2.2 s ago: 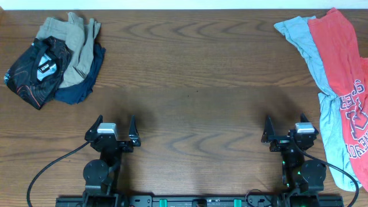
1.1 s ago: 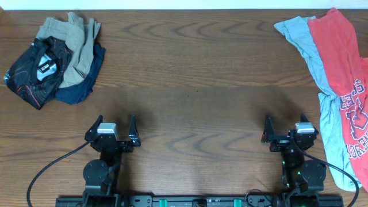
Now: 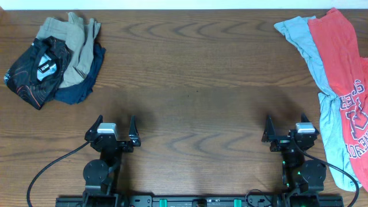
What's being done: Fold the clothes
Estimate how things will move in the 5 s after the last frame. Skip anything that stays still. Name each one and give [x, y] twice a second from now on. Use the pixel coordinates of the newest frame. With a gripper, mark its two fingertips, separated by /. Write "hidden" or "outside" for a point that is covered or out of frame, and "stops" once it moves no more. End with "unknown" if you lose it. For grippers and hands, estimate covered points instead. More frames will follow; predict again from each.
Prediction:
light blue t-shirt: [329, 98] [329, 98] [329, 98] [329, 98] [329, 98] [312, 95] [261, 91] [241, 91] [240, 91] [239, 91] [236, 89]
red t-shirt with lettering: [350, 92] [350, 92] [350, 92] [350, 92] [350, 92] [343, 92] [305, 100] [286, 105] [284, 106] [283, 107] [280, 106]
robot's left gripper: [102, 118]/[133, 118] [105, 120]/[134, 119] [107, 117]/[135, 114] [113, 118]/[140, 115] [113, 118]/[140, 115] [113, 118]/[140, 115] [113, 112]/[140, 109] [114, 112]/[140, 105] [140, 111]/[163, 105] [176, 108]/[198, 108] [202, 107]/[203, 107]
robot's right gripper: [268, 116]/[300, 114] [273, 116]/[304, 118] [270, 108]/[301, 109] [272, 105]/[300, 107] [317, 118]/[336, 128] [304, 114]/[304, 114] [209, 101]/[209, 101] [234, 90]/[250, 88] [270, 100]/[288, 102] [270, 105]/[289, 107] [267, 105]/[283, 107]

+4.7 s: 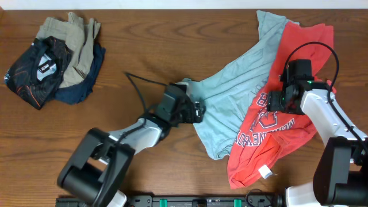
light blue t-shirt: [239, 91] [234, 88] [220, 85] [217, 82] [208, 81] [189, 84] [187, 84] [183, 84] [178, 83] [175, 83] [174, 83]
red t-shirt with lettering: [283, 107] [279, 106] [265, 106] [277, 96] [293, 94] [312, 105] [313, 105] [319, 103] [329, 98] [334, 99] [337, 102]
robot's left gripper: [190, 106]/[208, 108] [189, 101]/[189, 101] [176, 102]/[177, 101] [169, 99]/[170, 99] [121, 76]/[121, 76] [128, 101]/[148, 88] [161, 123]/[183, 116] [179, 128]/[185, 126] [144, 137]/[145, 137] [106, 126]/[118, 114] [142, 124]/[157, 113]
robot's right gripper: [269, 105]/[289, 107] [261, 104]/[278, 106] [249, 101]/[267, 103] [270, 112]/[270, 112] [349, 120]/[356, 123] [313, 91]/[326, 96] [267, 87]/[279, 88] [253, 117]/[263, 118] [302, 127]/[317, 133] [332, 113]/[347, 124] [291, 87]/[305, 92]

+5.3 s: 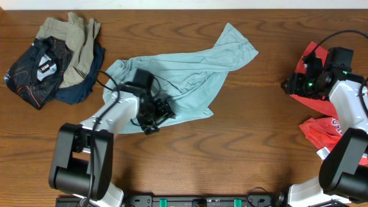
light blue t-shirt: [174, 83] [174, 83] [172, 85] [167, 91] [165, 94] [165, 94] [165, 94] [165, 94] [167, 94] [175, 93] [175, 92]
robot's left gripper: [160, 127]/[175, 116] [159, 128]/[170, 116] [157, 132]/[157, 132] [120, 147]/[120, 147] [118, 143]/[118, 142] [117, 143]/[118, 142] [117, 141]/[118, 140] stops
robot's right gripper: [282, 84]/[297, 88] [282, 85]/[298, 88] [285, 87]/[302, 91] [289, 90]/[299, 91] [285, 88]/[289, 89] [331, 101]/[342, 107] [295, 75]/[307, 81] [245, 78]/[260, 78] [247, 84]/[247, 84] [264, 32]/[265, 31] [242, 32]/[259, 32]

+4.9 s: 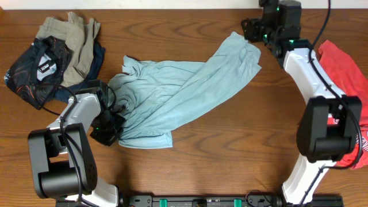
light blue t-shirt: [175, 92] [175, 92] [175, 92] [175, 92] [178, 91] [189, 84] [197, 68] [206, 57] [213, 66] [193, 14] [200, 44]
robot's left gripper: [117, 139]/[118, 138] [117, 137]/[118, 137] [117, 137]/[118, 136] [117, 137]/[118, 136] [120, 136]/[121, 136] [113, 95]/[114, 95] [83, 45]/[83, 44] [63, 29]/[64, 29] [94, 12]/[94, 11] outside [114, 32]/[114, 31]
robot's right gripper: [242, 25]/[258, 23] [257, 58]/[275, 60] [252, 65]/[267, 66] [249, 70]/[257, 70] [253, 79]/[253, 79] [300, 58]/[300, 58] [362, 23]/[362, 23] outside [351, 6]/[351, 6] outside [352, 24]/[352, 24]

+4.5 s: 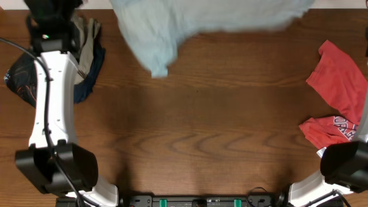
light blue t-shirt: [193, 14] [200, 44] [208, 74] [208, 83] [207, 78] [209, 72] stops
robot's left gripper: outside [114, 32]/[114, 31] [132, 103]/[133, 102] [130, 130]/[130, 129] [133, 86]/[134, 85] [138, 75]/[139, 75] [129, 90]/[141, 83] [139, 112]/[153, 108] [134, 114]/[148, 110] [153, 110]/[153, 109] [137, 59]/[148, 50]
robot's right gripper: outside [352, 24]/[352, 24] [323, 87]/[323, 87] [313, 111]/[313, 111] [316, 83]/[316, 83] [311, 76]/[311, 76] [295, 85]/[309, 90] [293, 101]/[307, 106] stops

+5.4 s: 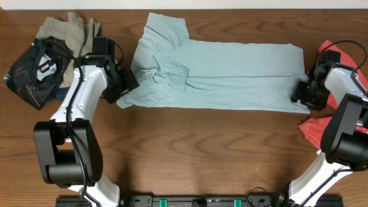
light blue t-shirt: [211, 71] [211, 71] [207, 79] [202, 97] stops
robot's left gripper: [119, 94]/[135, 85] [115, 101]/[131, 92] [123, 120]/[123, 120] [118, 136]/[119, 136] [103, 87]/[124, 77] [124, 52]/[146, 48] [129, 56]/[149, 53] [146, 59]/[147, 59] [142, 58]/[143, 57] [141, 70]/[141, 69] [141, 71]/[141, 71]
robot's right gripper: [293, 101]/[308, 106] [293, 101]/[308, 107] [296, 109]/[304, 112] [303, 123]/[314, 127] [304, 78]/[324, 86] [293, 78]/[311, 86] [285, 81]/[303, 88] [285, 80]/[303, 87] [285, 61]/[303, 66] [283, 54]/[300, 59] [285, 59]/[289, 61]

